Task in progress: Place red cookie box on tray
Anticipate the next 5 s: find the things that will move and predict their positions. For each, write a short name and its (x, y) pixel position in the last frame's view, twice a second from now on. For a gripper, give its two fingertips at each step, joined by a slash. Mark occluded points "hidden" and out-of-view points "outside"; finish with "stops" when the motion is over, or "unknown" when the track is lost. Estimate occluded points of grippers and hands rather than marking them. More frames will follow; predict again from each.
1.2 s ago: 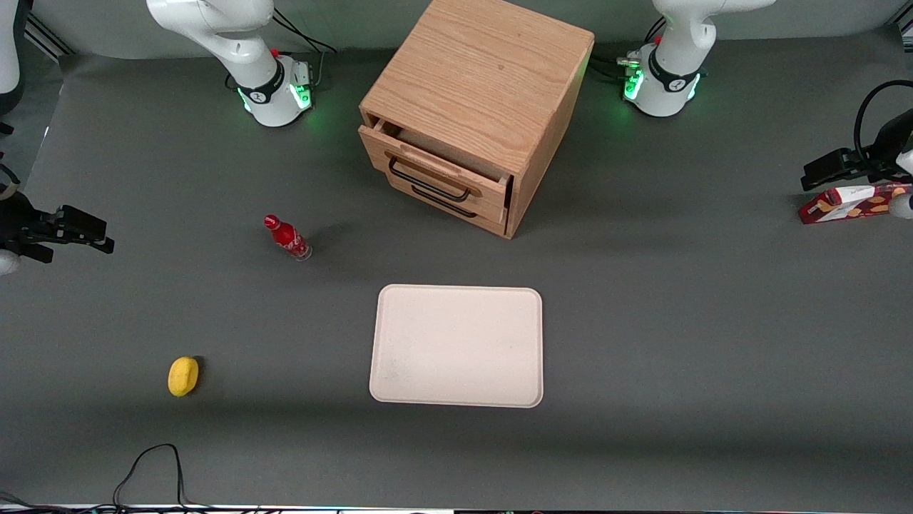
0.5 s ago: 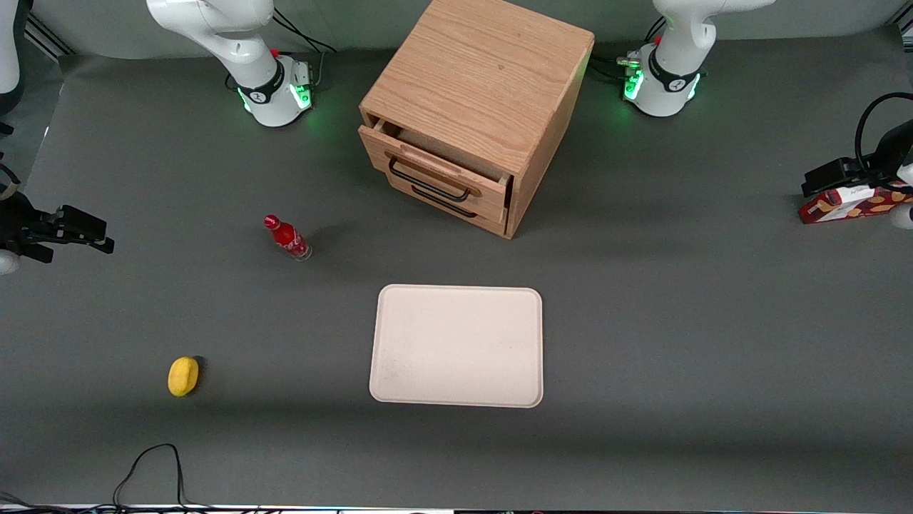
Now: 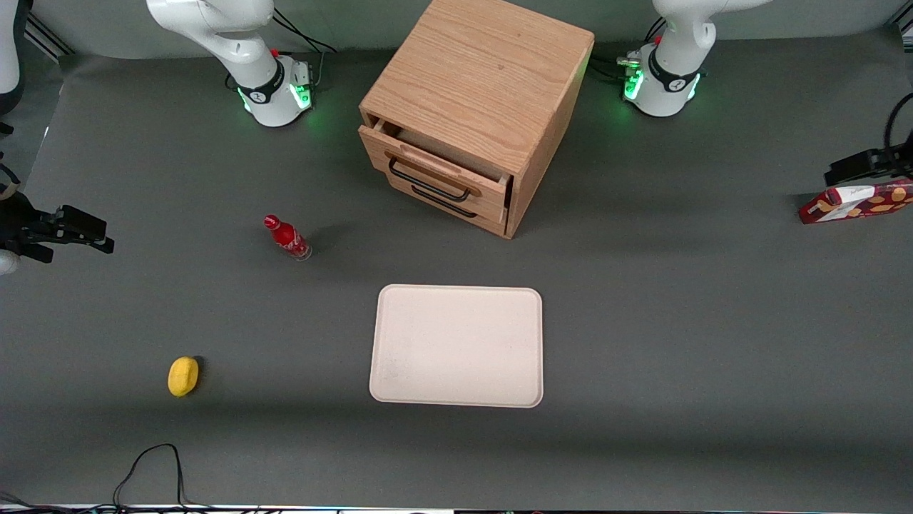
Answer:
red cookie box: (860, 201) (860, 201) (860, 201) (860, 201) (860, 201) (860, 201) (860, 201) (863, 205) (877, 215) (898, 230) (870, 245)
gripper: (828, 180)/(888, 171) outside outside outside (907, 164)/outside (872, 170)/(900, 200) (859, 178)/(882, 208) (861, 197)/(865, 203) (893, 218)/(894, 220) outside outside

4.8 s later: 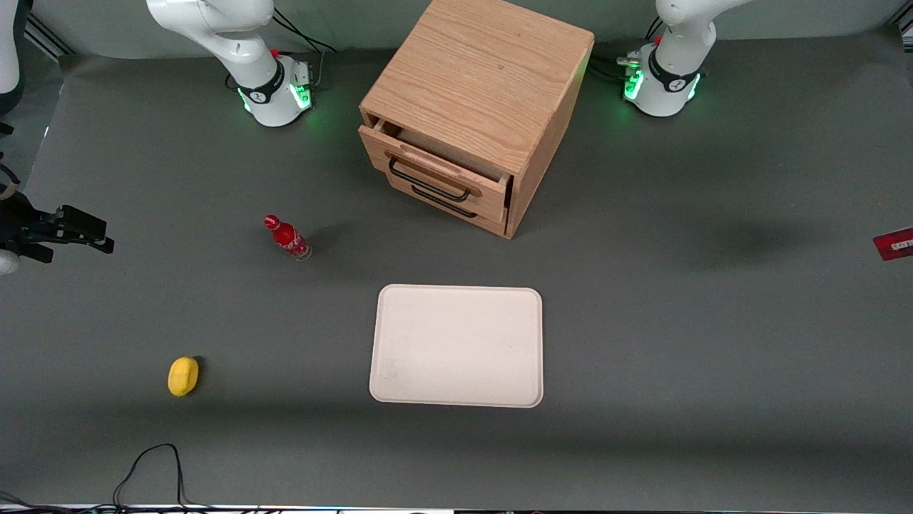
red cookie box: (912, 238) (799, 256) (669, 288) (563, 320) (530, 335) stops
gripper: outside (831, 238)/(833, 240) (650, 275)/(653, 277) (553, 324)/(556, 324) (524, 331)/(526, 331) (527, 338)/(530, 338) (516, 341)/(542, 339) (510, 342)/(550, 340) (551, 322)/(598, 321) (661, 248)/(713, 246) (760, 176)/(813, 166)

